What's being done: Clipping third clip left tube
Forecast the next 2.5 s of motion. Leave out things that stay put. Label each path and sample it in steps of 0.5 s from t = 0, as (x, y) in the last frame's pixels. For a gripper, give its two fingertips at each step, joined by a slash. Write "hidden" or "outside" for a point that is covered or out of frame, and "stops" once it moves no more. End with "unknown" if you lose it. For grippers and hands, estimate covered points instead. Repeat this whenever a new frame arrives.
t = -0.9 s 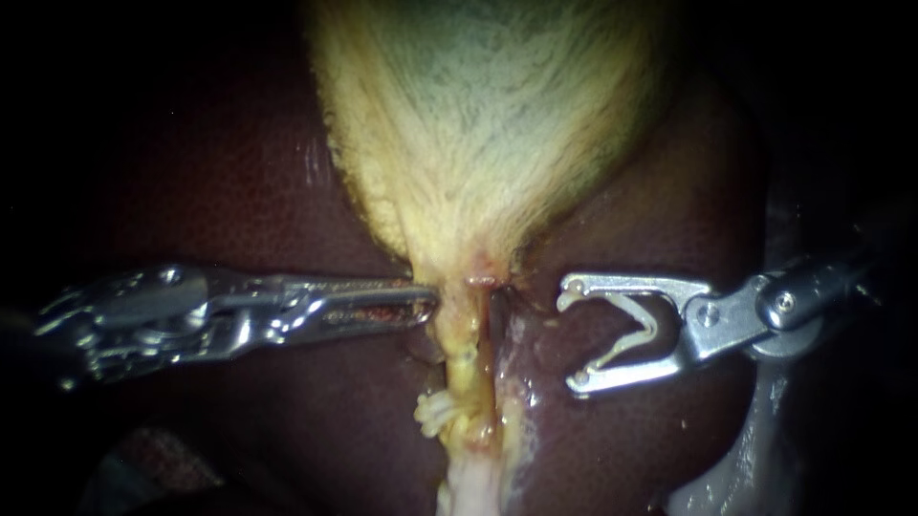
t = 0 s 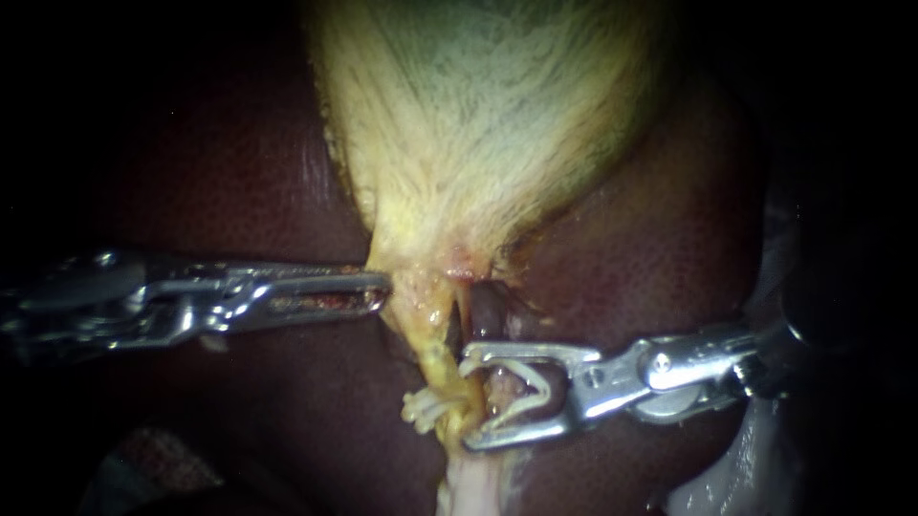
white surgical clip: (509, 393) (488, 361) (463, 395) (436, 417) (434, 394) (433, 373)
left gripper: (390, 281)/(386, 304) (393, 298)/(389, 320) (403, 295)/(397, 317) (411, 295)/(407, 316) stops
right gripper: (466, 351)/(466, 444) (450, 321)/(449, 406) (425, 359)/(427, 444) (398, 382)/(402, 469) (394, 357)/(401, 447) (390, 361)/(394, 398)

